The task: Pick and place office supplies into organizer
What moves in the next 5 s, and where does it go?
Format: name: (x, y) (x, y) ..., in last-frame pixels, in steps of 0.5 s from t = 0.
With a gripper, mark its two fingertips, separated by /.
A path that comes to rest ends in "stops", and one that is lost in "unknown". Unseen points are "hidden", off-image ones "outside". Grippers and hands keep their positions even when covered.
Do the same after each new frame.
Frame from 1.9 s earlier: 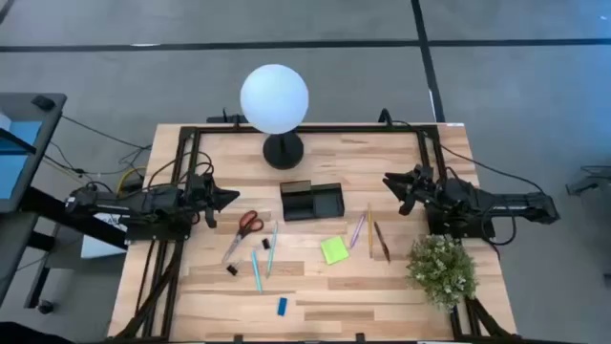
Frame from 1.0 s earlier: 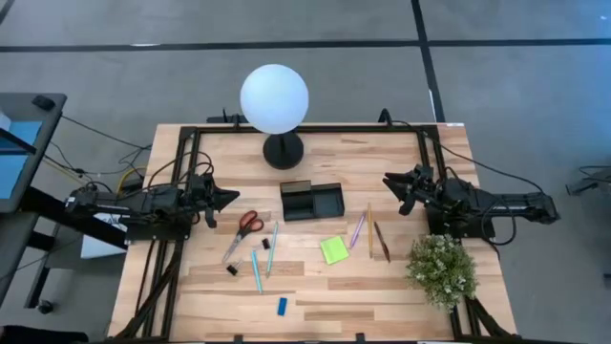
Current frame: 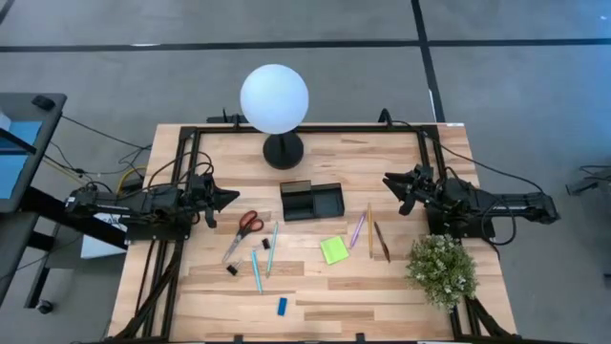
robot's left gripper: (240, 194)/(240, 194) (240, 194)/(240, 194) (240, 194)/(240, 194) (239, 190)/(239, 190) (243, 199)/(243, 199) (244, 205)/(246, 210) (242, 209)/(245, 214) (245, 207)/(247, 212) stops

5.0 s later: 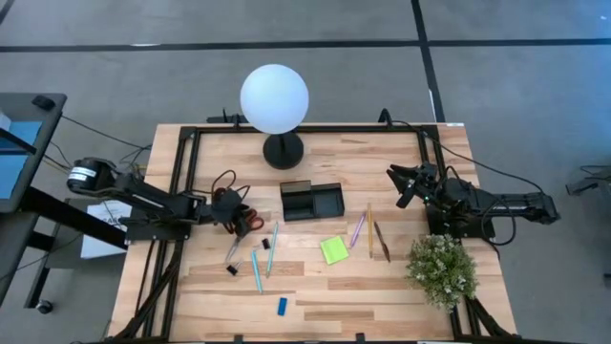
red-handled scissors: (245, 232) (247, 229) (250, 224) (258, 211) (268, 193) (290, 178) (308, 169) (307, 173) (303, 176) stops
robot's left gripper: (247, 209)/(250, 213) (250, 209)/(251, 209) (254, 204)/(254, 205) (264, 190)/(264, 190) (263, 167)/(263, 167) (286, 147)/(287, 147) (311, 146)/(311, 146) (309, 154)/(310, 155) (303, 156)/(304, 158) (304, 166)/(306, 168) (296, 167)/(303, 173)

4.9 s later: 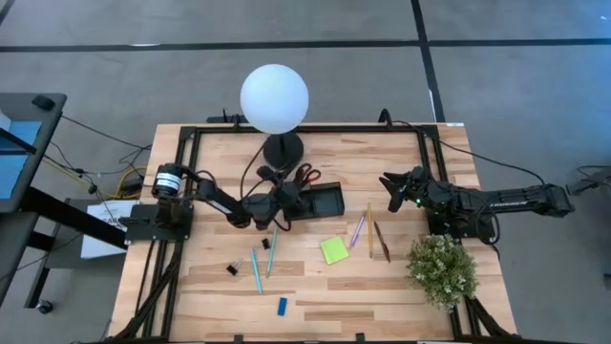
light blue mechanical pencil: (272, 249) (272, 249) (272, 249) (272, 249) (272, 249) (272, 249) (275, 245) (277, 244) (278, 243) (283, 239) (276, 238)
robot's left gripper: (296, 165)/(303, 171) (298, 170)/(307, 177) (294, 163)/(302, 171) (242, 139)/(255, 147) (266, 214)/(271, 221) (260, 266)/(264, 272) (266, 273)/(270, 278) (265, 272)/(272, 279) (260, 273)/(268, 279) (265, 268)/(273, 274) (260, 264)/(269, 268)

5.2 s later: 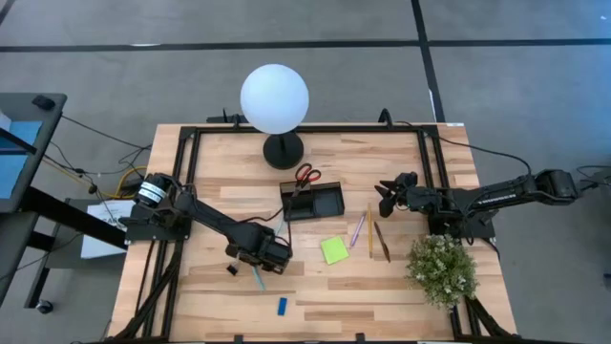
light blue pen: (255, 270) (250, 275) (243, 287) stops
robot's left gripper: (254, 260)/(263, 264) (248, 272)/(257, 276) (251, 264)/(260, 269) (255, 267)/(264, 272) (257, 264)/(265, 268) (262, 263)/(265, 264) (261, 266)/(263, 268) (257, 270)/(261, 273) (260, 265)/(264, 268) stops

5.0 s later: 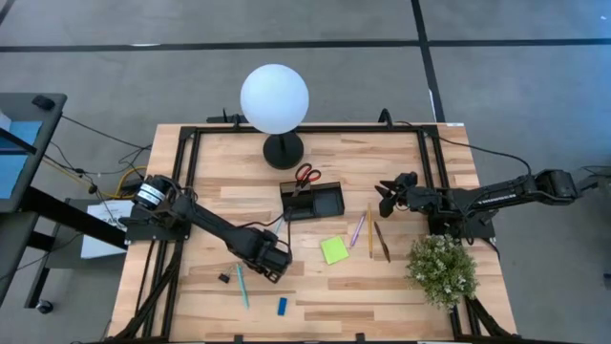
robot's left gripper: (261, 265)/(261, 265) (264, 264)/(264, 264) (268, 259)/(268, 259) (261, 266)/(267, 271) (255, 258)/(262, 263) (248, 253)/(254, 258) (248, 254)/(254, 260) (256, 264)/(262, 270) stops
robot's right gripper: (375, 186)/(379, 182) (364, 206)/(365, 200) (358, 231)/(356, 224) (328, 234)/(327, 227) (314, 237)/(310, 231) (316, 214)/(313, 209) (328, 217)/(322, 211) (322, 245)/(311, 236) (305, 244)/(297, 235) stops

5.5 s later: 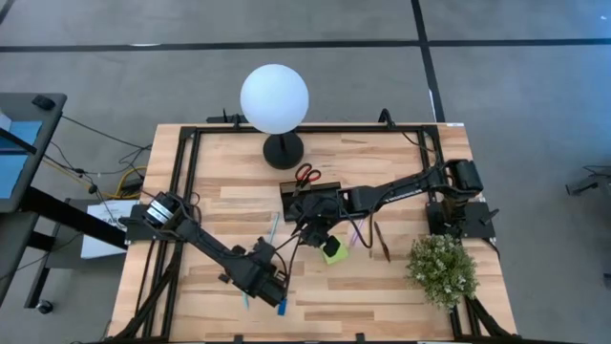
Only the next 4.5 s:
light blue mechanical pencil: (271, 240) (271, 240) (273, 240) (273, 241) (276, 254) (279, 257) (280, 263) (280, 266) stops
robot's left gripper: (262, 259)/(269, 263) (262, 261)/(268, 264) (259, 265)/(261, 266) (256, 272)/(257, 273) (256, 284)/(257, 285) (257, 283)/(258, 285) (256, 285)/(257, 287) (257, 286)/(258, 287) stops
robot's right gripper: (299, 244)/(292, 236) (299, 244)/(292, 236) (297, 244)/(290, 236) (290, 260)/(282, 254) (284, 248)/(277, 241) (288, 249)/(281, 242) (295, 240)/(288, 233) (296, 262)/(288, 255) (291, 266)/(285, 258) (293, 266)/(289, 261)

